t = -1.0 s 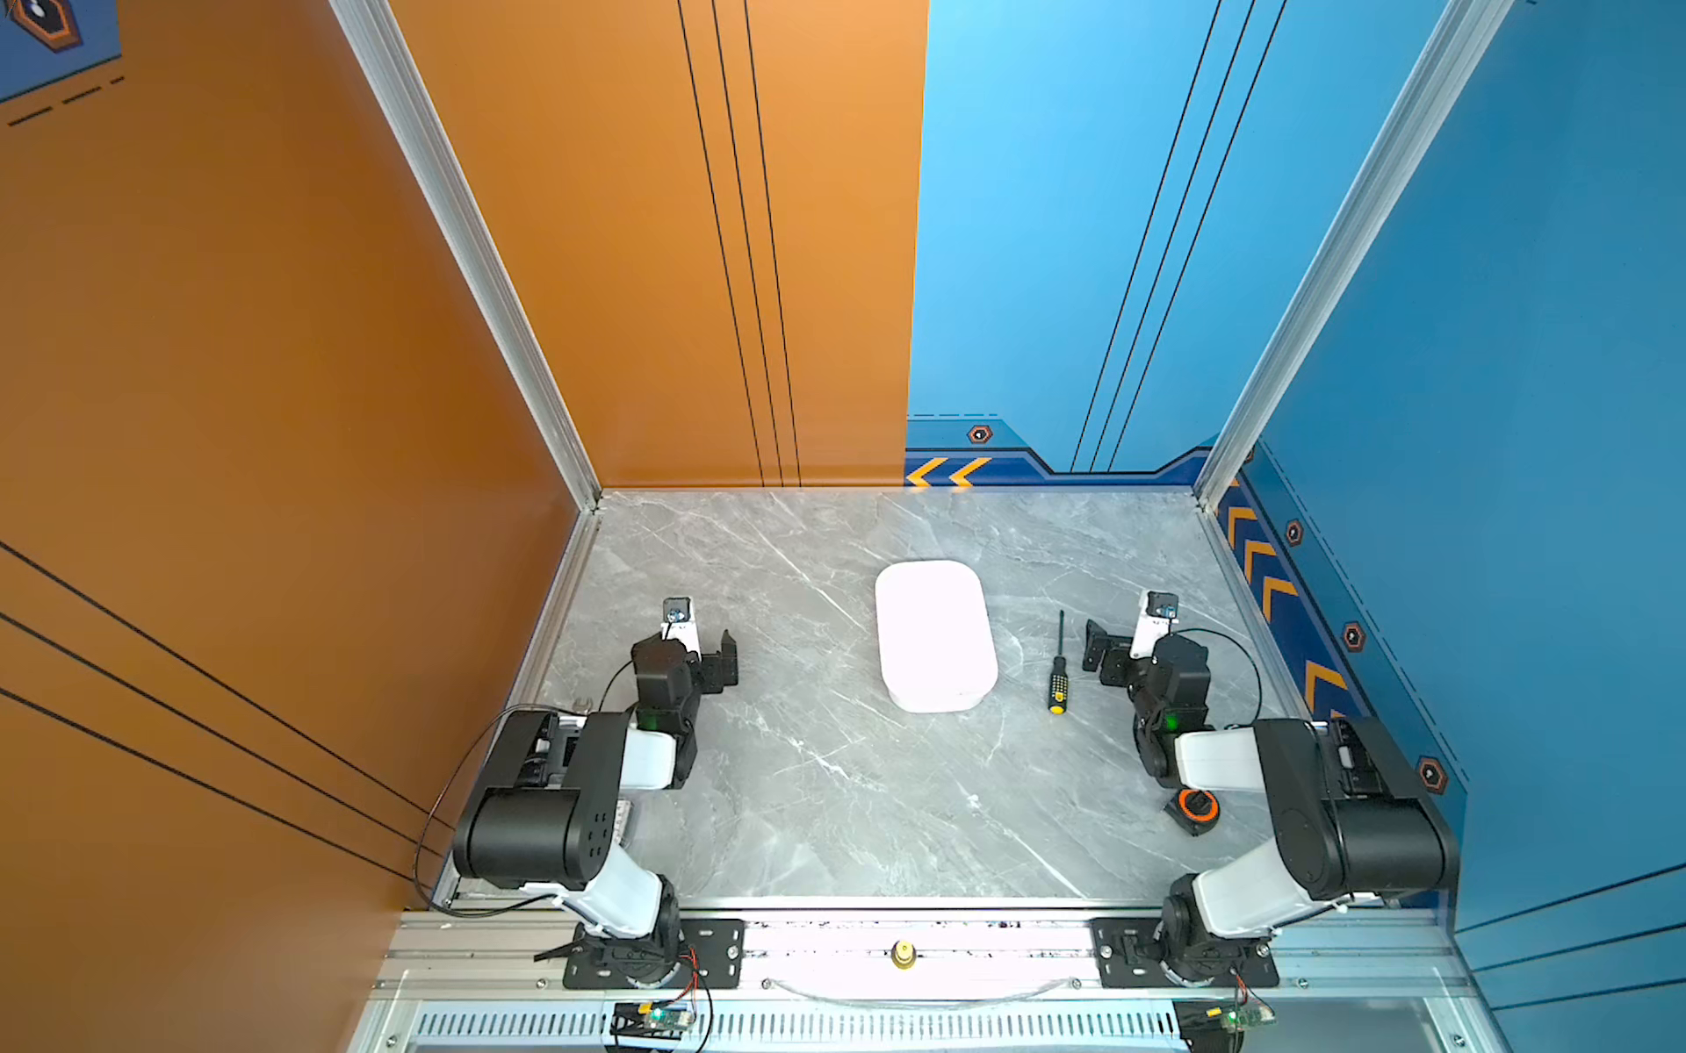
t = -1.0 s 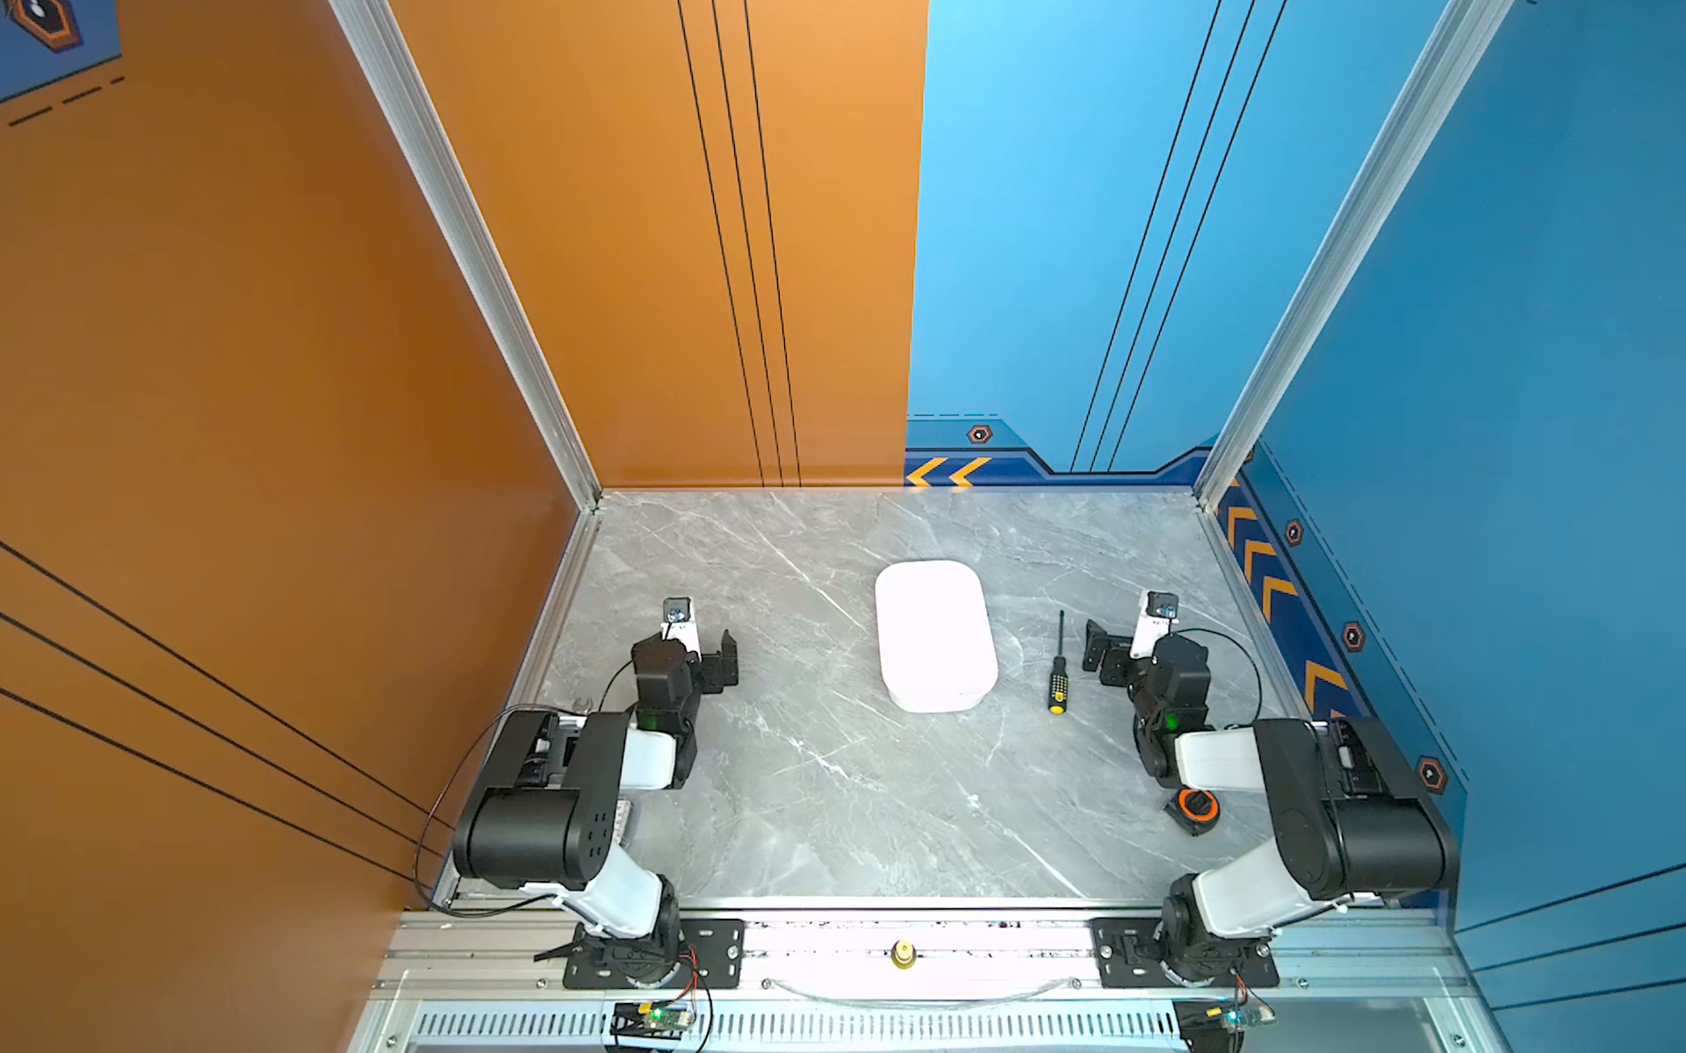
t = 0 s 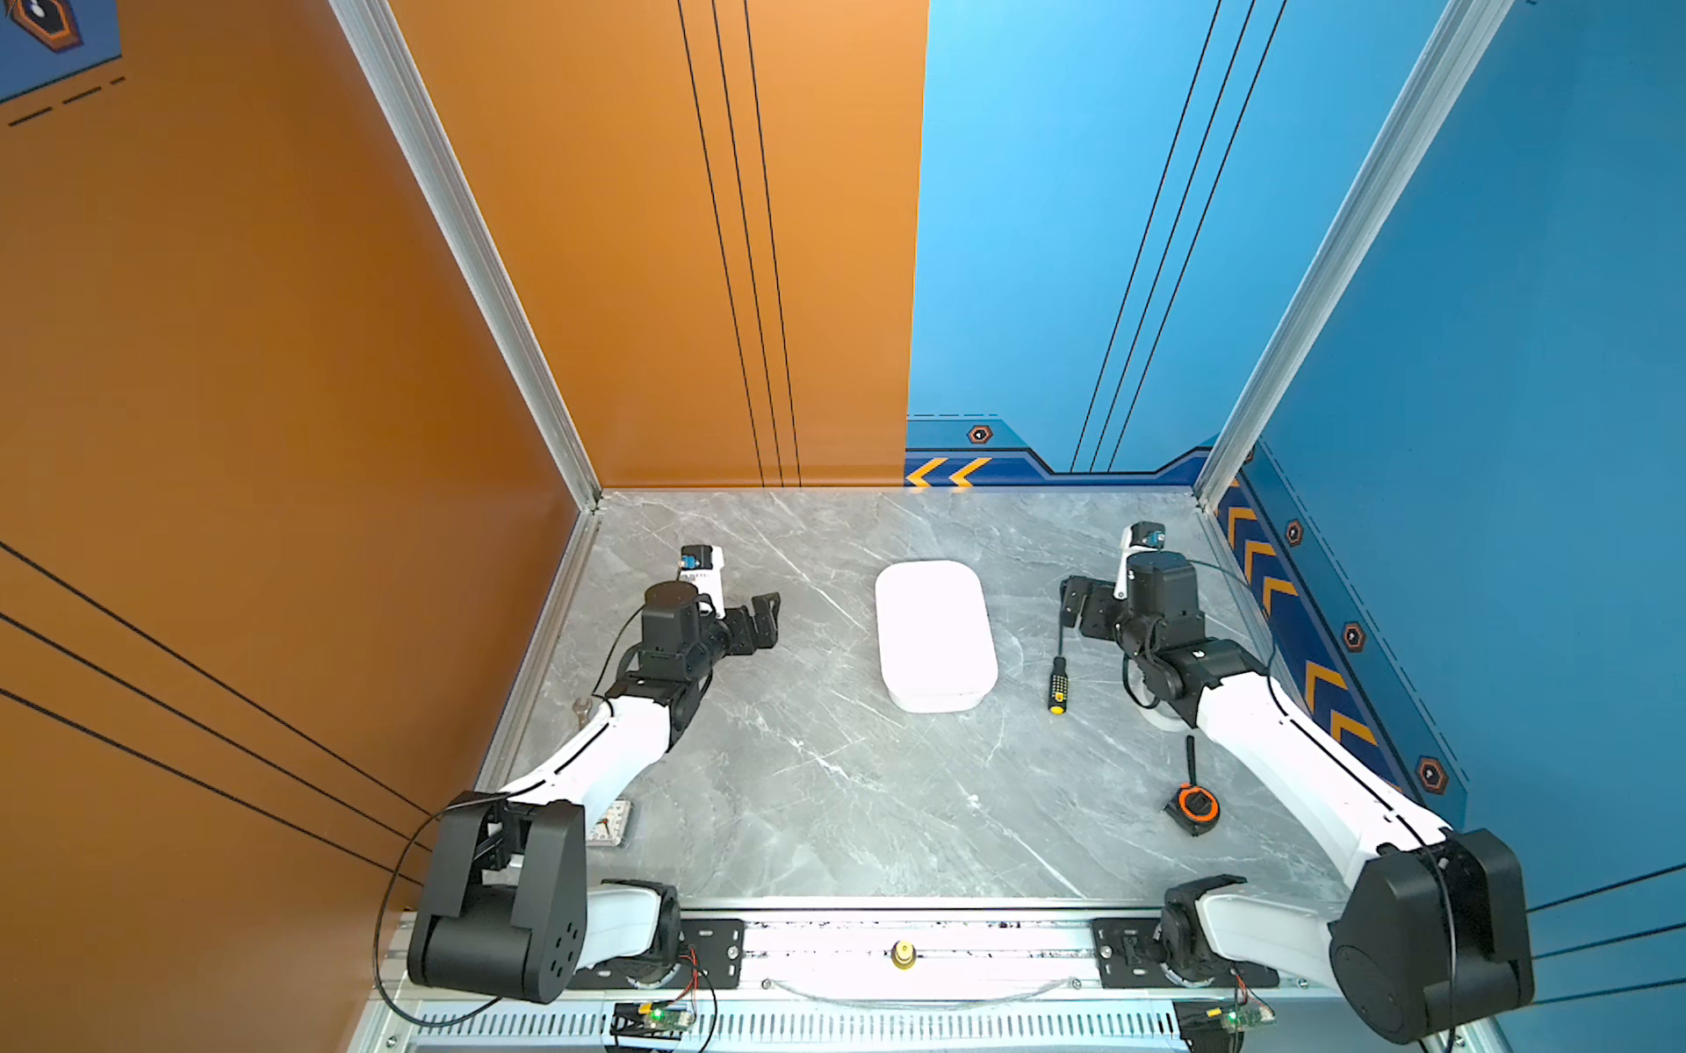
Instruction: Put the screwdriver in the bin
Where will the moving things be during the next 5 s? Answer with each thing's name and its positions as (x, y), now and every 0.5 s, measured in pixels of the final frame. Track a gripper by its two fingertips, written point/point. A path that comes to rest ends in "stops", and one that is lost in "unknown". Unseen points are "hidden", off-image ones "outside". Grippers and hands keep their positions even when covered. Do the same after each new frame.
black and yellow screwdriver: (1059, 666) (1059, 666) (1059, 666) (1059, 666) (1057, 666) (1048, 603) (986, 604) (943, 621) (940, 632) stops
left gripper: (775, 613)/(777, 595) (807, 622)/(821, 602) (822, 630)/(838, 611) stops
right gripper: (1064, 598)/(1064, 579) (1045, 661)/(1073, 658) (1030, 682)/(1071, 684) (1030, 692)/(1066, 694) (1041, 692)/(1062, 693) (1039, 642)/(1057, 642) (982, 640)/(1002, 638) (943, 656)/(962, 653) (938, 666)/(956, 664) stops

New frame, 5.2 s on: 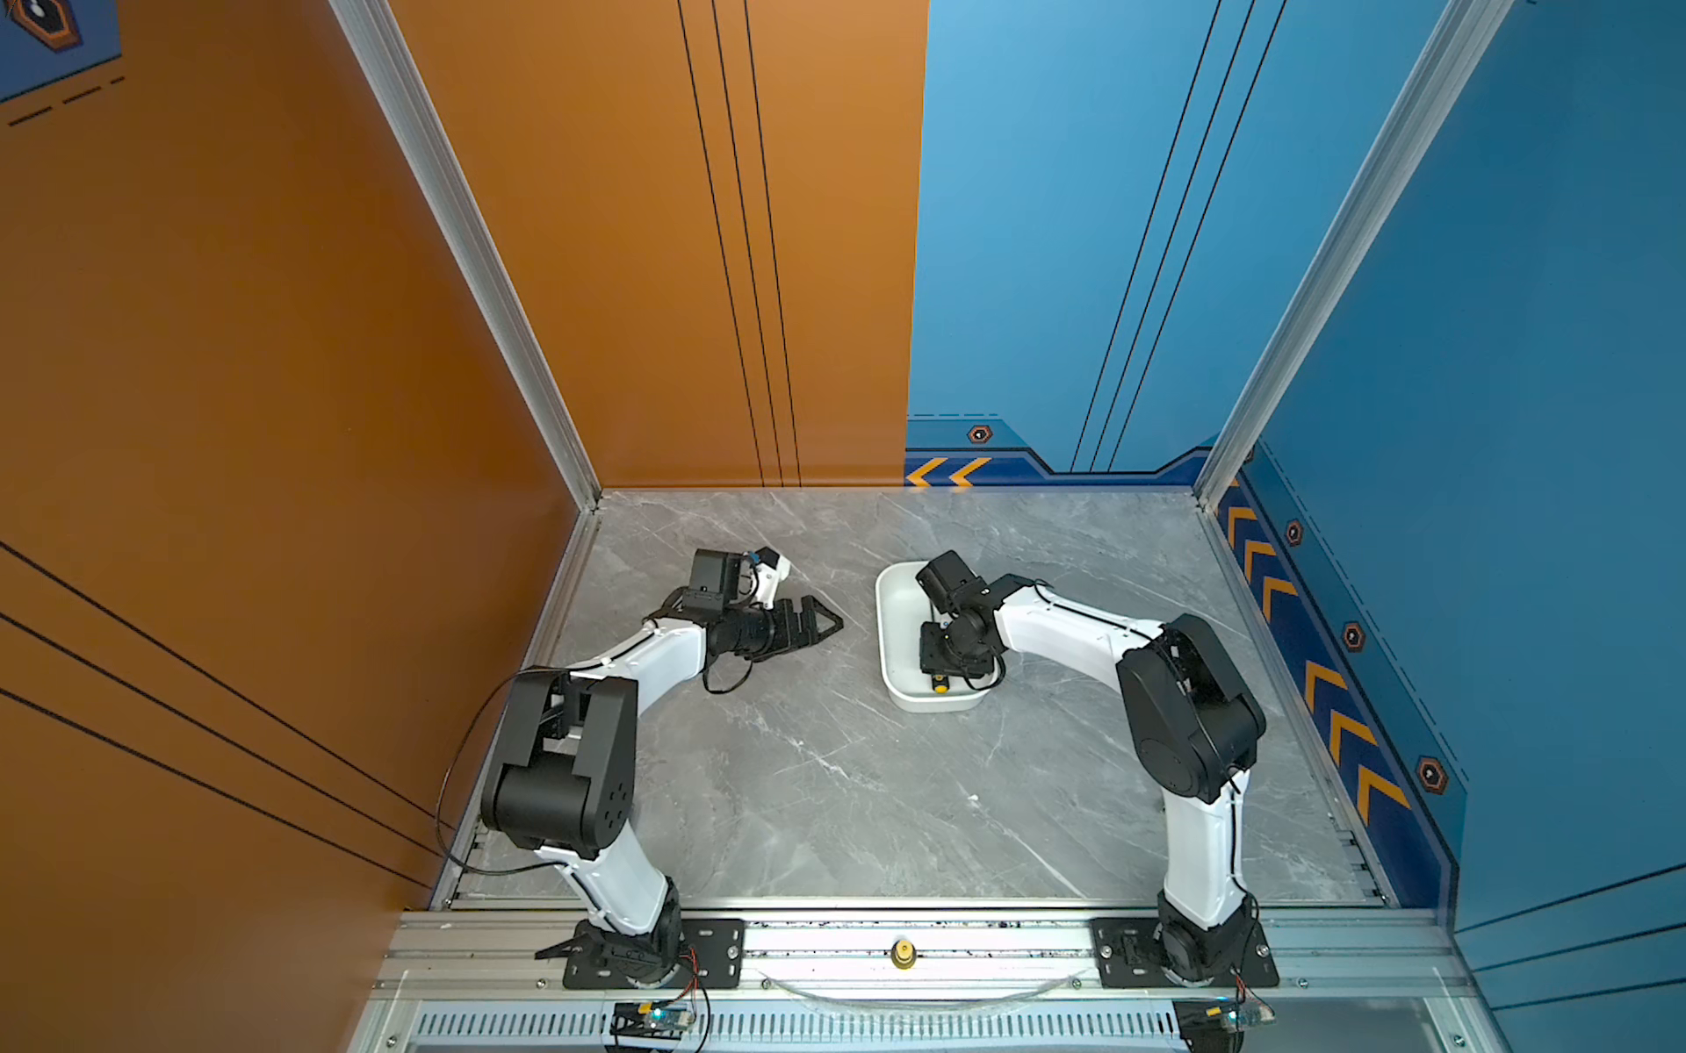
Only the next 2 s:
left gripper: (827, 634)/(843, 619) (802, 631)/(813, 614) (761, 631)/(764, 613) (731, 645)/(729, 627) (735, 652)/(735, 633)
right gripper: (930, 674)/(951, 674) (986, 631)/(1003, 620) (1070, 616)/(1067, 593) (1102, 675)/(1105, 654) (1088, 655)/(1093, 634)

